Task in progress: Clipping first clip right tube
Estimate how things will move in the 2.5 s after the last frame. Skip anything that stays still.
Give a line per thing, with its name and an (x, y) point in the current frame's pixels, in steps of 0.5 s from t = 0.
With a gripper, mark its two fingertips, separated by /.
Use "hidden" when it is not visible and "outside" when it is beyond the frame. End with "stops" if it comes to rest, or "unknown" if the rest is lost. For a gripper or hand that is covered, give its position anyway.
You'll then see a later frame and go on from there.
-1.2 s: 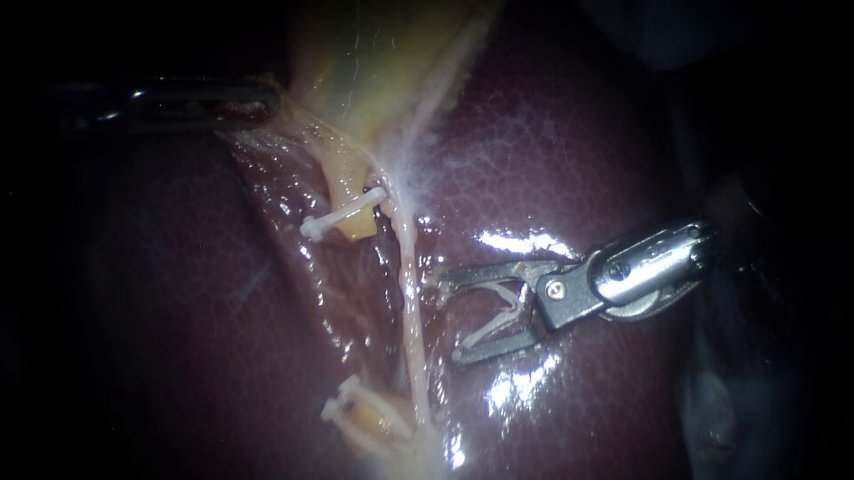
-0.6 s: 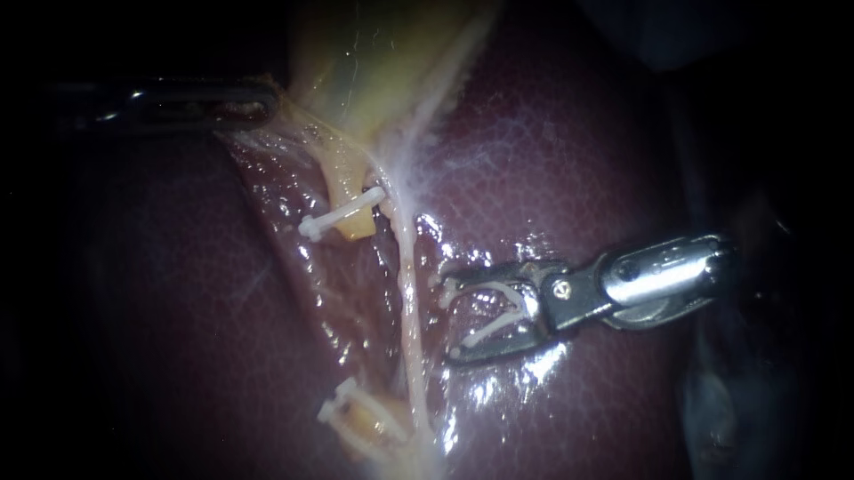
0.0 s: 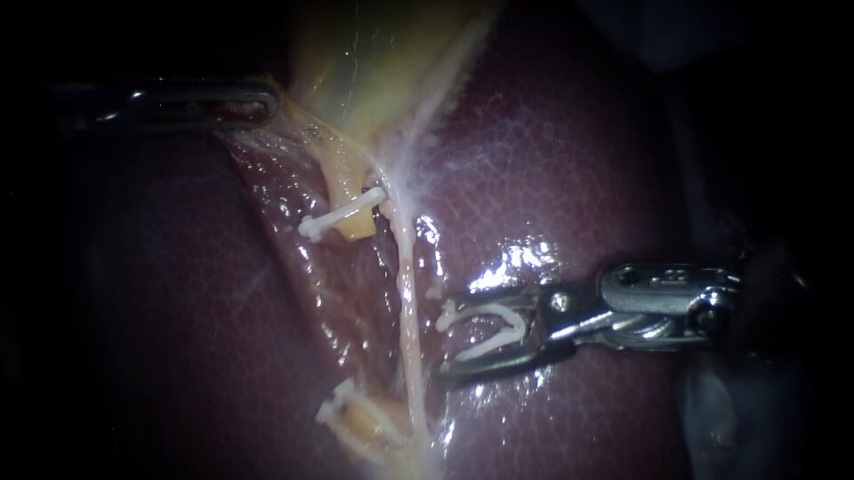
white plastic clip: (480, 332) (458, 350) (430, 370) (419, 383) (416, 392) (413, 398)
right gripper: (440, 309)/(435, 373) (417, 334)/(415, 390) (388, 355)/(393, 411) (374, 366)/(384, 427) (367, 377)/(382, 439) (360, 396)/(366, 428)

